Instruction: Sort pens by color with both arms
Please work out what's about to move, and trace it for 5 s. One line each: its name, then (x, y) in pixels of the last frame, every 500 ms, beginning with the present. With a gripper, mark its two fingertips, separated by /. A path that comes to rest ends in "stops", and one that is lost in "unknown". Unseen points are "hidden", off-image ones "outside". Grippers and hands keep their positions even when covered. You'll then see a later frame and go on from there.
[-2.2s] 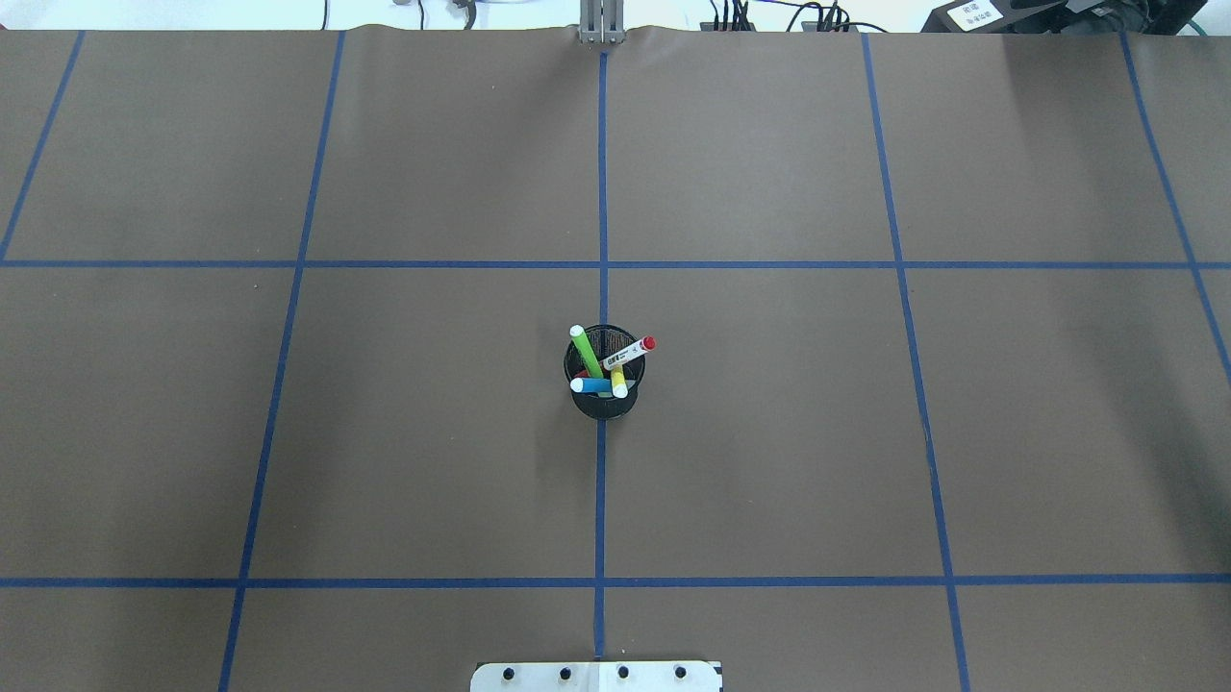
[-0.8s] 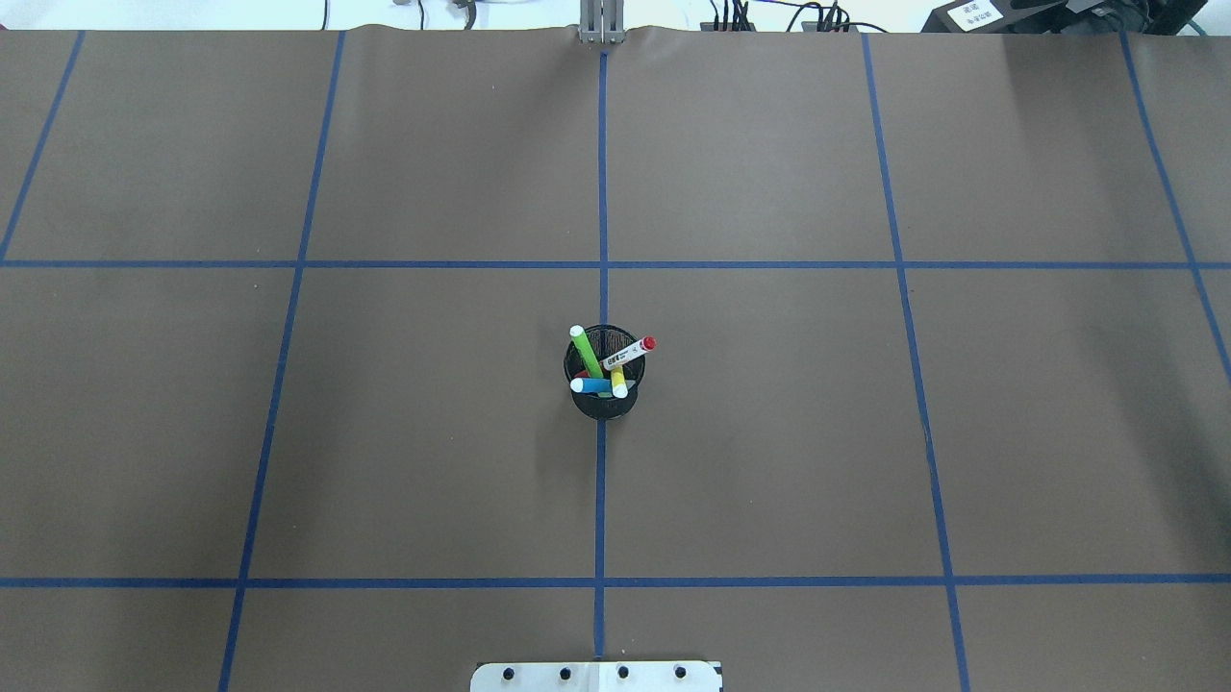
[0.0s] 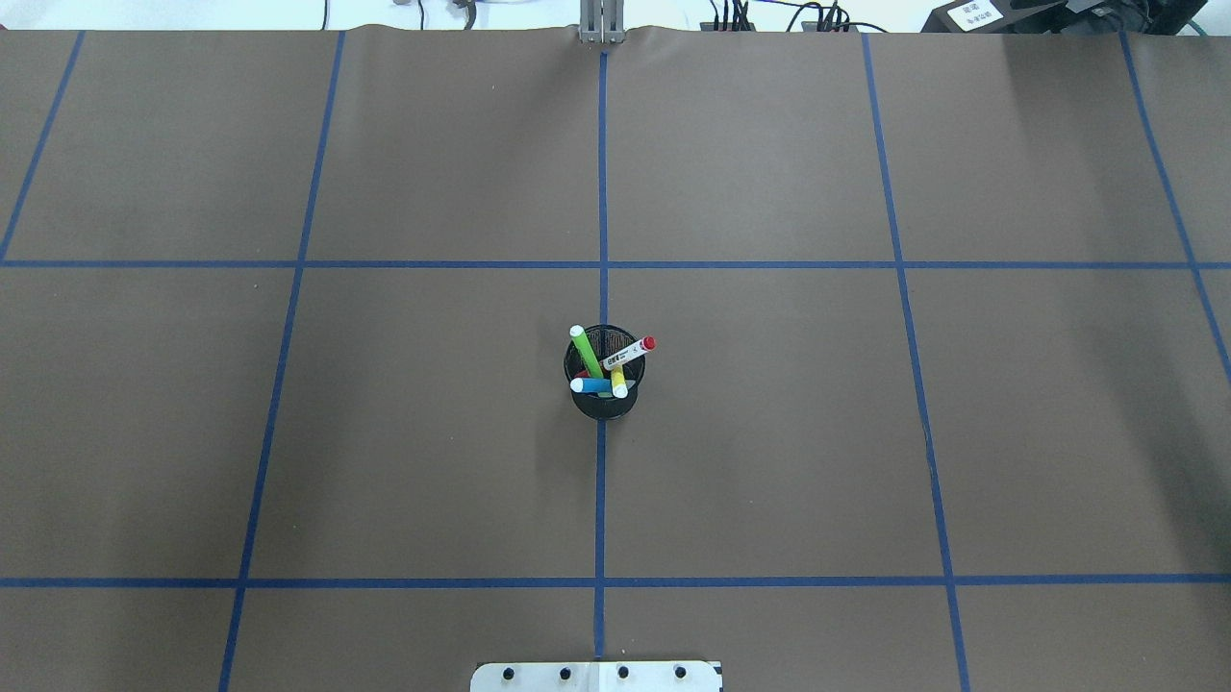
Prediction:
robot's right gripper: outside (1165, 264)/outside (965, 239)/(1036, 241) (760, 257)/(840, 252) (619, 309)/(695, 292) (540, 336)/(604, 310) (547, 384)/(598, 354) (549, 406)/(596, 374) (551, 399)/(592, 370) (557, 396)/(594, 369) (572, 392)/(592, 377)

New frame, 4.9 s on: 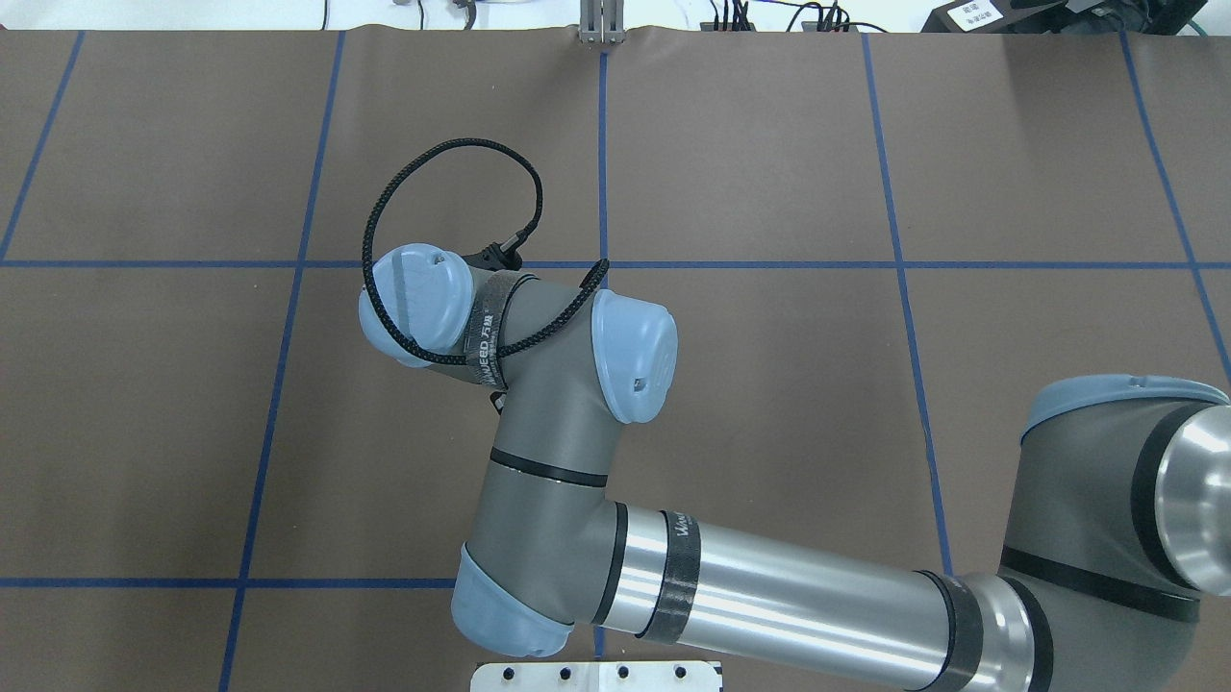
blue pen: hidden hidden hidden hidden (608, 219) hidden hidden (727, 188) (721, 199) (698, 206) (698, 206)
robot's right gripper: (571, 394)/(595, 376) (572, 385)/(586, 375) (586, 358)/(601, 347) (586, 293)/(603, 283) (617, 157)/(633, 152) (667, 114)/(682, 111) (709, 146)/(723, 145) (723, 175)/(737, 174) (718, 189)/(731, 187) (698, 204)/(712, 202) (680, 206)/(705, 202)

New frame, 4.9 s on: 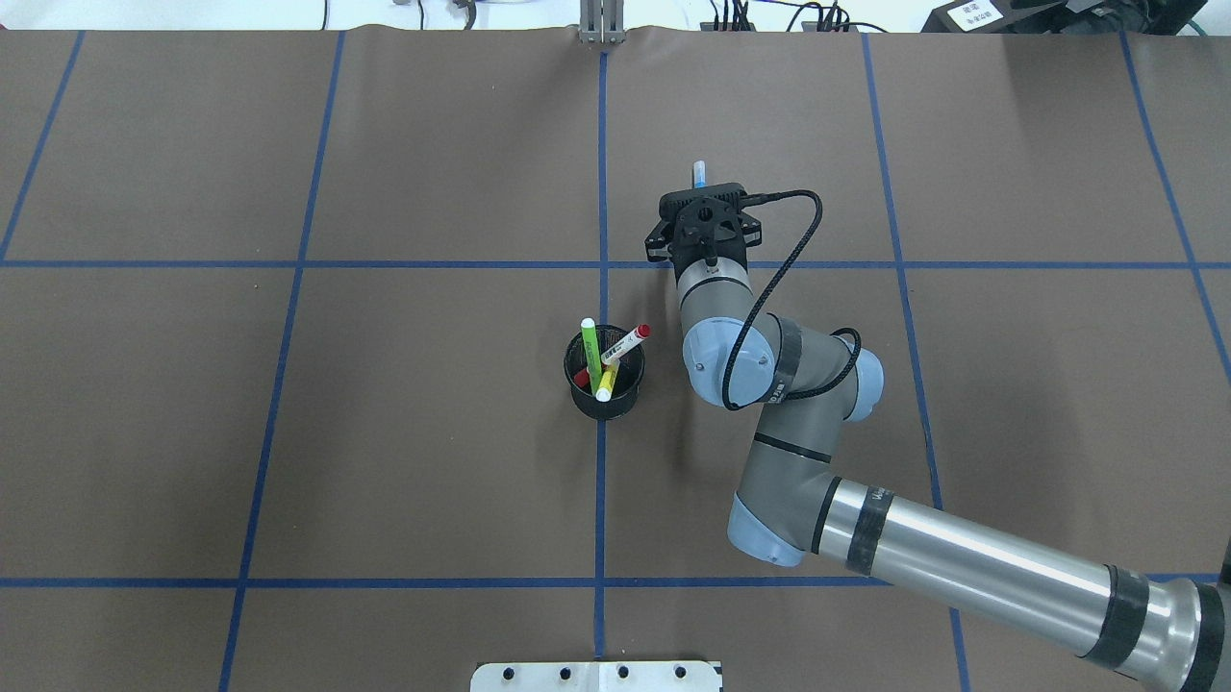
robot's left gripper: outside outside outside/(6, 169) (174, 189)/(260, 159) (378, 233)/(462, 203) (524, 248)/(599, 223) (591, 313)/(656, 292) (604, 340)/(655, 323) (611, 342)/(645, 330) (623, 338)/(637, 334) (639, 306)/(654, 302)
robot's right gripper: (686, 206)/(705, 203) (645, 205)/(711, 195) (702, 180)/(773, 171) (866, 183)/(932, 182) (996, 195)/(1060, 200) (1058, 208)/(1120, 206) (1074, 225)/(1136, 220) (1077, 227)/(1139, 221) (1076, 225)/(1138, 219) (1075, 222)/(1137, 217) (1073, 215)/(1136, 209)

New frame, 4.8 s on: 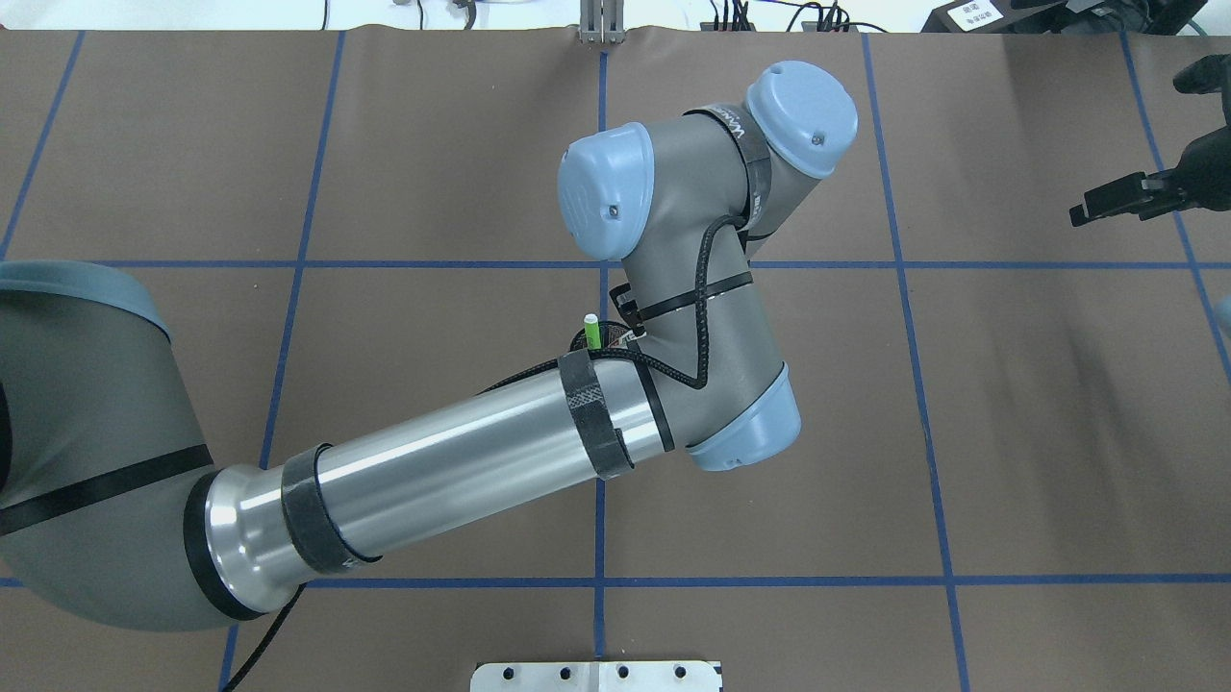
red and white marker: (621, 340) hidden hidden hidden hidden hidden hidden hidden (633, 202) stops
robot's left gripper: (633, 329)/(647, 324) (637, 277)/(653, 272) (622, 191)/(639, 186) (604, 143)/(619, 138) (614, 156)/(628, 152) (627, 174)/(640, 170) (631, 178)/(644, 175) (623, 182)/(655, 175) (616, 171)/(671, 162) (440, 135)/(498, 137) (226, 123)/(283, 128)
robot's right gripper: (1073, 219)/(1136, 213) (1071, 211)/(1135, 205) (1062, 195)/(1128, 187) (1043, 179)/(1110, 167) (1036, 176)/(1102, 164) (1034, 174)/(1101, 161) (1033, 173)/(1101, 160) (1027, 164)/(1096, 151) (999, 143)/(1068, 134) (821, 155)/(890, 160) (632, 219)/(710, 224)

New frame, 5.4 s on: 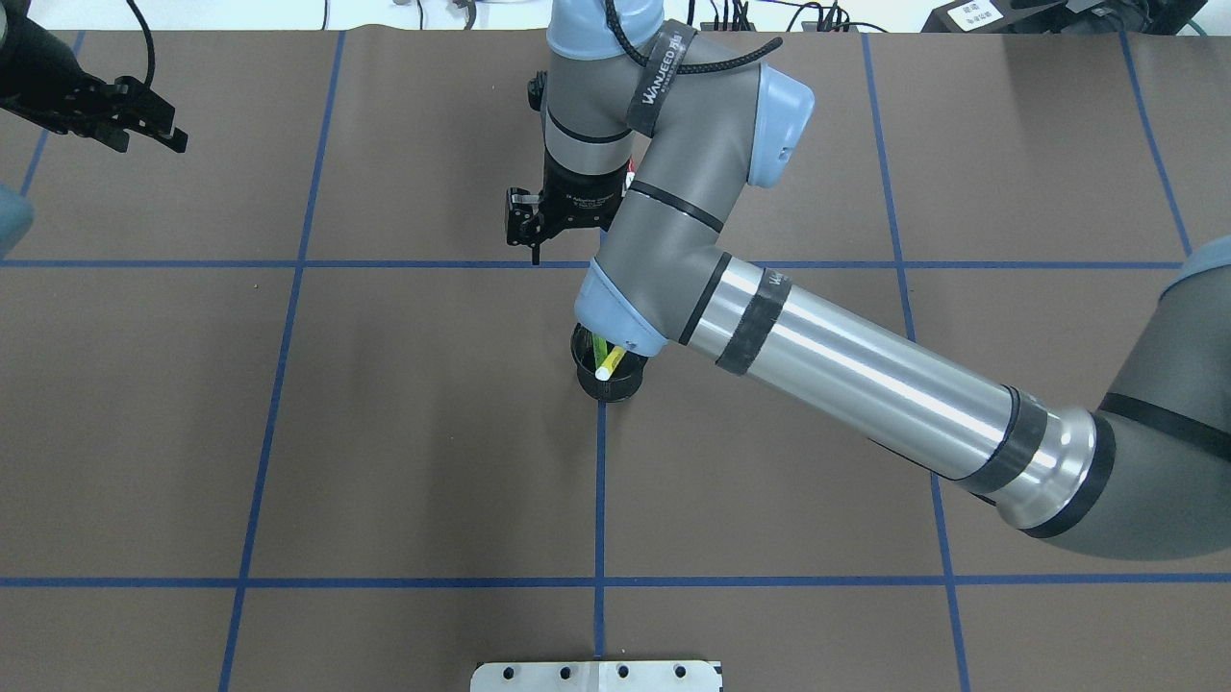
green pen: (600, 334) (600, 334) (600, 334) hidden hidden hidden hidden (589, 231) (583, 127) hidden hidden
robot's left gripper: (128, 144)/(183, 146) (108, 156)/(166, 156) (106, 157)/(165, 158) (106, 155)/(166, 156) (108, 154)/(168, 154) stops
robot's right gripper: (538, 259)/(611, 254) (556, 282)/(622, 265) (565, 305)/(620, 288) (574, 318)/(609, 306) (580, 319)/(609, 309) (590, 307)/(604, 302) (583, 249)/(598, 245) (576, 169)/(592, 165) (576, 108)/(590, 105) (560, 89)/(574, 86) (566, 121)/(579, 119)

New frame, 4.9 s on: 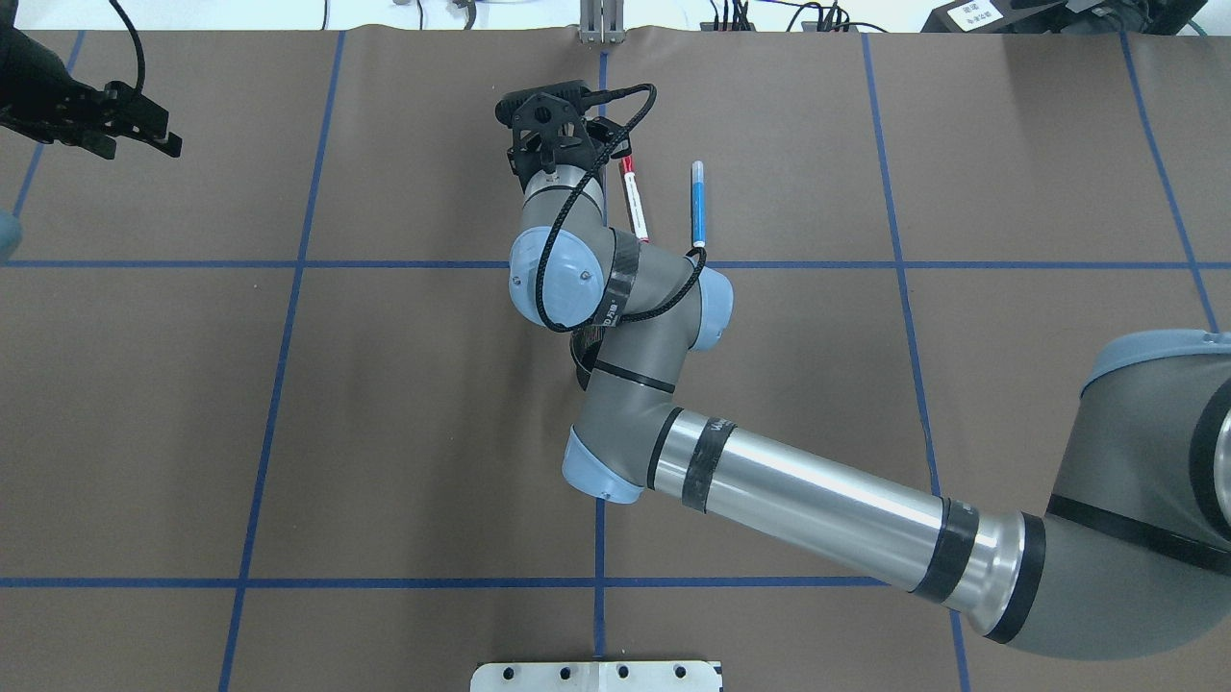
green pen: hidden hidden hidden (552, 185) hidden hidden (533, 219) stops
robot's left gripper: (115, 151)/(177, 149) (116, 150)/(178, 148) (118, 150)/(179, 148) (119, 149)/(181, 148) (119, 149)/(180, 148) (139, 148)/(201, 143) (249, 157)/(322, 139) (418, 221)/(490, 197) (509, 305)/(590, 291) (564, 347)/(644, 338) (599, 349)/(651, 343)
robot's right gripper: (566, 117)/(579, 114) (559, 132)/(571, 129) (555, 153)/(567, 148) (560, 165)/(572, 160) (544, 173)/(573, 161) (533, 169)/(582, 148) (668, 131)/(729, 108) (842, 127)/(916, 112) (923, 136)/(1000, 137) (955, 151)/(1032, 152) (961, 171)/(1035, 169)

